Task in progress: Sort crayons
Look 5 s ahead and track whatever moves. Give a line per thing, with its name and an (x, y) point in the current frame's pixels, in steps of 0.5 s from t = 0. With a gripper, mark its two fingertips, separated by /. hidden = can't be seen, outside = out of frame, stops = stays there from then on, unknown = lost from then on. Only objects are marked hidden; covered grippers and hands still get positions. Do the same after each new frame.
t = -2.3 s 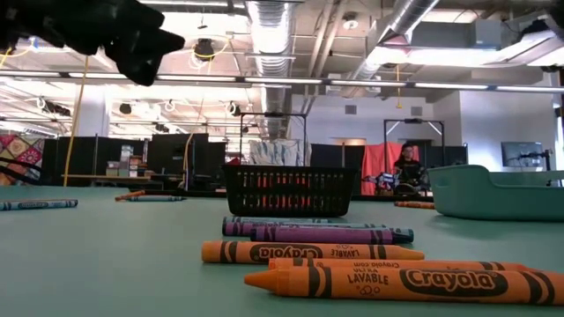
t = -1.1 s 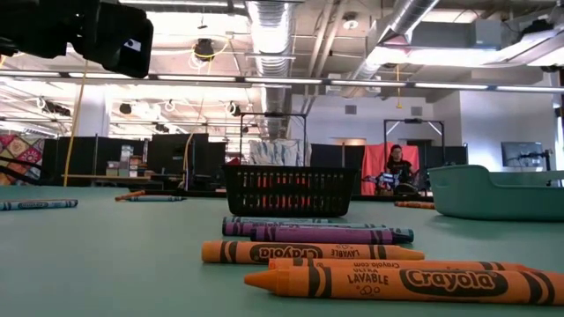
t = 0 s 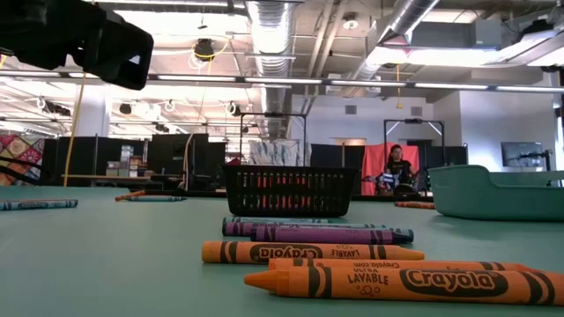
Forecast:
orange crayon: hidden (460, 37) (347, 4) (381, 4) (357, 6) (338, 17) (336, 27) (324, 35) (291, 77) (268, 150) hidden
robot's left gripper: (142, 41)/(105, 23) outside outside outside outside outside outside outside (305, 61)/(306, 60) (276, 148)/(277, 147) (287, 150)/(291, 144)
robot's right gripper: outside (442, 44)/(442, 44) outside outside outside (336, 15)/(335, 15) (333, 26)/(333, 26) (340, 31)/(333, 41) (351, 71)/(343, 78) (346, 81)/(340, 86) (345, 95)/(339, 98)

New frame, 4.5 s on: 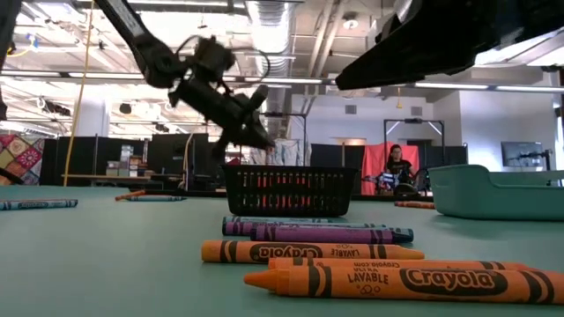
orange crayon: hidden hidden hidden hidden hidden hidden hidden hidden hidden (11, 229) (79, 247)
robot's left gripper: (276, 148)/(277, 147) (287, 150)/(291, 144) (284, 135)/(290, 128) (197, 118)/(200, 113) (81, 134)/(83, 125) outside outside outside outside (116, 172)/(116, 172) (80, 169)/(78, 167)
robot's right gripper: (346, 81)/(340, 86) (345, 95)/(339, 98) (350, 96)/(344, 99) (358, 90)/(350, 96) (347, 68)/(342, 79) (347, 67)/(341, 78) (348, 69)/(342, 79) (348, 69)/(342, 79) (346, 72)/(341, 81) (347, 73)/(341, 82) (358, 76)/(349, 87)

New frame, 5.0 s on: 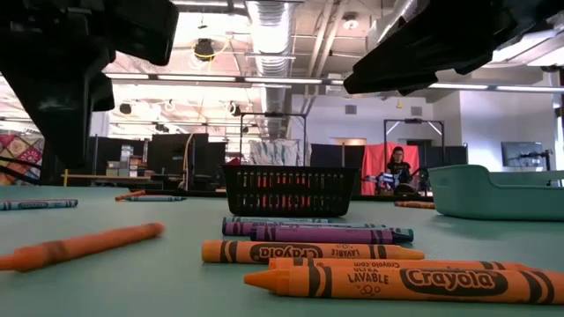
orange crayon: (79, 247) (165, 254) (179, 255) stops
teal crayon: (34, 204) (34, 204) (34, 204) (34, 204) (34, 204) (34, 205) (34, 208) (32, 210) (32, 210) (51, 184) (211, 63)
robot's left gripper: (80, 169)/(78, 167) (94, 183)/(84, 179) (83, 166)/(81, 174) (62, 184)/(65, 187) (58, 198)/(62, 201) (71, 202)/(73, 202) (52, 204)/(46, 203) (14, 221)/(1, 223) (10, 222)/(3, 223) (57, 186)/(56, 186) (219, 70)/(218, 69)
robot's right gripper: (358, 76)/(349, 87) (366, 78)/(355, 89) (366, 79)/(355, 90) (371, 100)/(360, 107) (363, 102)/(354, 110) (364, 102)/(354, 110) (364, 102)/(354, 110) (363, 102)/(354, 110) (363, 102)/(354, 110) (363, 103)/(354, 110) (395, 78)/(383, 87)

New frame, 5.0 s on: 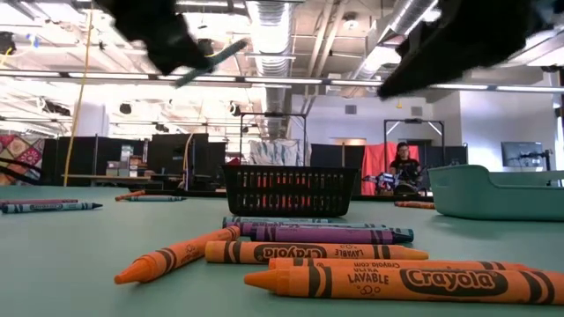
teal crayon: (211, 63) (356, 91) (456, 121) (488, 139) hidden hidden hidden hidden hidden hidden hidden
robot's left gripper: (219, 70)/(218, 69) (368, 98)/(369, 98) (479, 119)/(480, 119) (491, 142)/(495, 140) (429, 123)/(436, 120) (290, 59)/(291, 56) (183, 13)/(180, 5) (140, 6)/outside (123, 33)/(102, 25) (124, 32)/(103, 25) (123, 41)/(102, 34)
robot's right gripper: (395, 78)/(383, 87) outside outside outside outside outside (401, 14)/(397, 25) (554, 62)/(553, 82) outside outside outside

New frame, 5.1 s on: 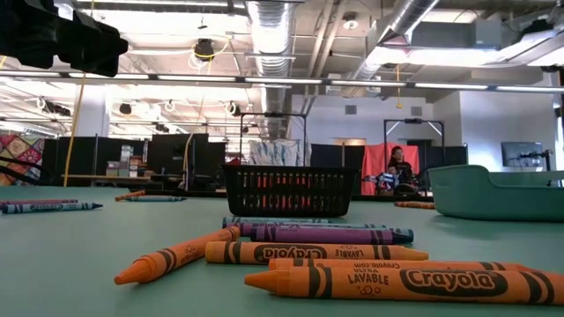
orange crayon: hidden hidden (531, 111) (411, 100) (316, 116) hidden hidden hidden hidden hidden hidden
robot's left gripper: (123, 43)/(101, 37) (122, 45)/(101, 39) (122, 47)/(100, 41) (122, 48)/(100, 42) (122, 49)/(100, 44) (121, 51)/(100, 46) (120, 56)/(99, 52) (120, 58)/(98, 53) (122, 55)/(100, 51) (124, 54)/(103, 52) (130, 61)/(111, 59)
robot's right gripper: outside outside outside (377, 99)/(377, 99) (315, 108)/(315, 108) (287, 153)/(290, 156) (289, 142)/(296, 148) (385, 131)/(393, 133) (403, 182)/(411, 183) (407, 192)/(415, 192) (415, 192)/(421, 191)

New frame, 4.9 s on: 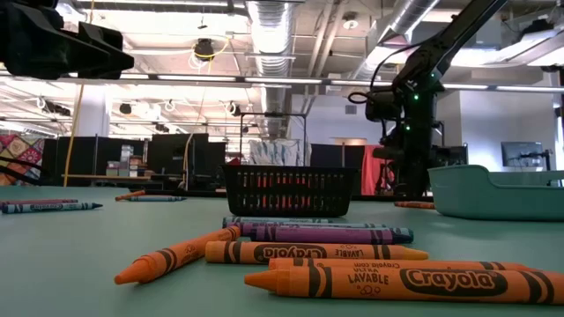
teal crayon: hidden hidden hidden hidden hidden (458, 122) (508, 130) hidden hidden hidden hidden
robot's left gripper: (130, 61)/(111, 59) (130, 61)/(110, 60) (129, 67)/(110, 67) (134, 69)/(116, 69) (134, 69)/(116, 69) (134, 69)/(116, 68) (134, 69)/(116, 68) (134, 69)/(116, 68) (134, 70)/(116, 68) (130, 94)/(114, 89) (133, 83)/(129, 71)
robot's right gripper: (412, 192)/(418, 192) (410, 190)/(416, 190) (415, 210)/(420, 209) (408, 184)/(408, 184) (388, 136)/(388, 136) (437, 119)/(437, 119) (479, 126)/(479, 127) (483, 164)/(482, 164) (487, 165)/(479, 164) (443, 108)/(441, 113) (418, 53)/(412, 58)

